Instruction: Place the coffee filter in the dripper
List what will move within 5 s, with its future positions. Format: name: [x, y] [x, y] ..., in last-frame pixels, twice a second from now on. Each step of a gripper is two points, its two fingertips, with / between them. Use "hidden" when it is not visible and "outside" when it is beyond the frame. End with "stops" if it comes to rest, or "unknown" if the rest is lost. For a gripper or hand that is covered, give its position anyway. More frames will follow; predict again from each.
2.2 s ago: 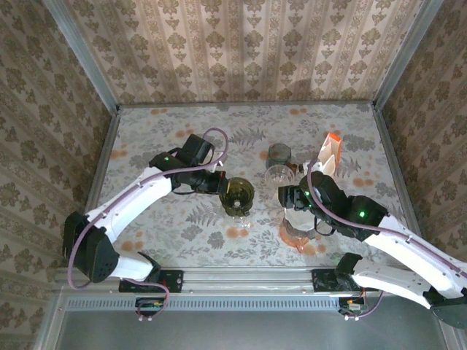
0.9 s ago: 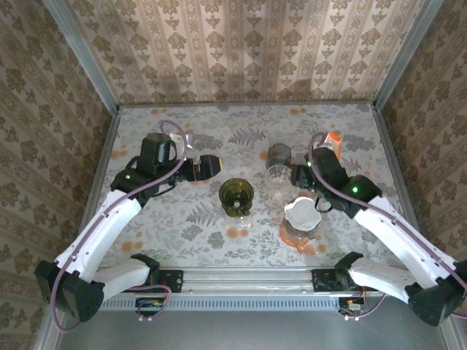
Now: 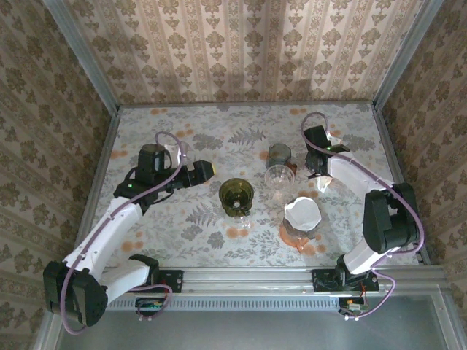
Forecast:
white paper coffee filter: [326, 167] [327, 166] [332, 161] [316, 154] [268, 169] [249, 191] [244, 193] [241, 194] [238, 193] stops
robot's left gripper: [198, 175]/[214, 170] [198, 175]/[214, 170] [197, 175]/[213, 170] [197, 174]/[213, 168] [192, 173]/[208, 169] [191, 176]/[206, 174] [193, 177]/[207, 176] [193, 178]/[207, 176] [196, 179]/[208, 177] [198, 180]/[209, 178] [206, 181]/[218, 180]
robot's right gripper: [317, 162]/[326, 166] [320, 162]/[327, 165] [326, 161]/[326, 161] [332, 152]/[333, 152] [260, 168]/[261, 168] [240, 187]/[241, 187] [233, 192]/[233, 192] [229, 196]/[230, 196] [230, 195]/[231, 195] [221, 195]/[237, 187] [239, 180]/[253, 174]

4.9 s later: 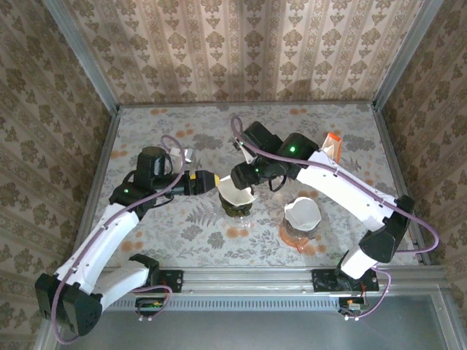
robot's left gripper: [207, 181]/[218, 180] [209, 187]/[222, 187] [213, 189]/[224, 189] [218, 193]/[223, 193] stops
robot's right gripper: [237, 180]/[253, 173] [243, 181]/[243, 181] [242, 185]/[243, 184] [245, 184]/[245, 184] [239, 185]/[257, 176] [246, 185]/[263, 177] [238, 190]/[256, 182] [238, 199]/[256, 192] [238, 199]/[257, 192] [248, 183]/[269, 177] [245, 224]/[261, 212]

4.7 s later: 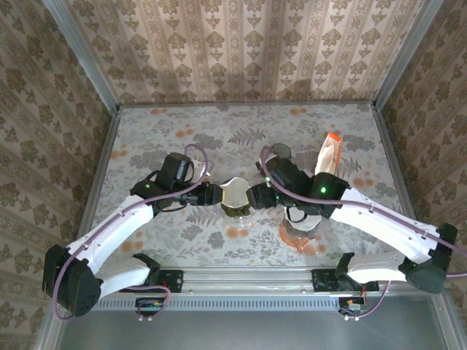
white paper coffee filter: [236, 192] [236, 192] [235, 192] [236, 191] [228, 180] [225, 176] [225, 177] [225, 177] [233, 168] [238, 160] [242, 153]
olive green dripper: [236, 197] [236, 197] [236, 197] [236, 196] [228, 186] [226, 183] [227, 184] [227, 184] [233, 175] [238, 167] [243, 161]
clear glass carafe: [239, 214] [239, 214] [239, 214] [237, 213] [231, 204] [230, 201] [231, 202] [231, 202] [236, 193] [241, 185] [244, 179]
robot's left gripper: [219, 196]/[224, 196] [217, 195]/[226, 194] [205, 185]/[221, 187] [198, 197]/[214, 197] [196, 199]/[212, 200] [196, 199]/[211, 200] [208, 224]/[218, 224] [219, 220]/[226, 219] [230, 208]/[234, 206] [236, 200]/[239, 198] [237, 188]/[240, 186]
robot's right gripper: [251, 194]/[269, 187] [244, 230]/[260, 218] [243, 238]/[258, 226] [245, 238]/[260, 229] [242, 235]/[256, 227] [241, 228]/[256, 219] [248, 211]/[266, 203] [259, 203]/[277, 196] [266, 199]/[285, 192] [273, 196]/[292, 190] [279, 193]/[299, 188]

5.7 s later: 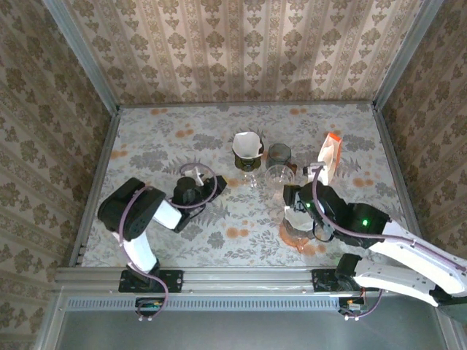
grey glass server with wooden handle: [279, 157] [279, 157] [279, 157] [279, 157] [279, 157] [278, 155] [277, 152] [286, 133] [271, 135] [238, 207] [242, 215]
robot's left gripper: [224, 181]/[227, 179] [213, 166]/[220, 160] [191, 163]/[204, 158] [186, 176]/[201, 171] [185, 179]/[200, 174] [185, 180]/[200, 175] [185, 181]/[200, 176] [184, 181]/[199, 175] [181, 176]/[197, 170] stops
robot's right gripper: [289, 186]/[306, 184] [296, 172]/[313, 173] [292, 160]/[308, 163] [286, 153]/[300, 155] [285, 144]/[295, 146] [287, 145]/[293, 146] [289, 148]/[291, 148] [301, 131]/[302, 131] [292, 129]/[293, 129] [251, 195]/[251, 195] [252, 208]/[253, 208]

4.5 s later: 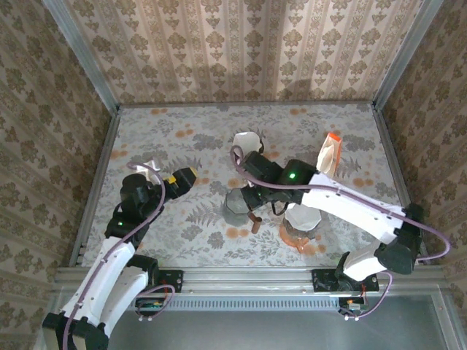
grey glass server with wooden handle: [238, 207] [242, 215] [245, 222] stops
clear ribbed dripper: hidden hidden [277, 183] [277, 183] [277, 183] [278, 181] [278, 177] [283, 161] [275, 157] [245, 189] [239, 206]
robot's right gripper: [250, 194]/[251, 194] [252, 208]/[253, 208] [252, 211]/[255, 209] [248, 205]/[259, 199] [280, 167]/[297, 166] [283, 172]/[298, 173] [286, 170]/[288, 170] [298, 158]/[299, 158] [291, 139]/[292, 139] [257, 181]/[258, 181] [251, 196]/[252, 195]

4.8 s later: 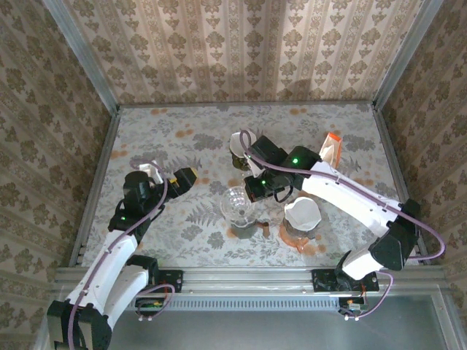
white paper coffee filter: [327, 162] [327, 162] [327, 162] [327, 162] [327, 162] [327, 162] [327, 162] [328, 161] [329, 161] [316, 150] [292, 144]
robot's left gripper: [179, 180]/[194, 171] [179, 180]/[194, 171] [179, 180]/[194, 172] [181, 177]/[195, 170] [182, 178]/[195, 170] [181, 179]/[195, 170] [181, 179]/[194, 170] [181, 179]/[194, 170] [181, 179]/[194, 170] [182, 179]/[194, 170] [181, 171]/[195, 164]
robot's right gripper: [251, 193]/[251, 193] [253, 199]/[253, 198] [249, 200]/[262, 196] [280, 160]/[300, 158] [319, 157]/[330, 160] [322, 170]/[330, 173] [323, 170]/[330, 174] [324, 171]/[331, 174] [328, 172]/[328, 172] [336, 158]/[336, 158] [280, 164]/[280, 164]

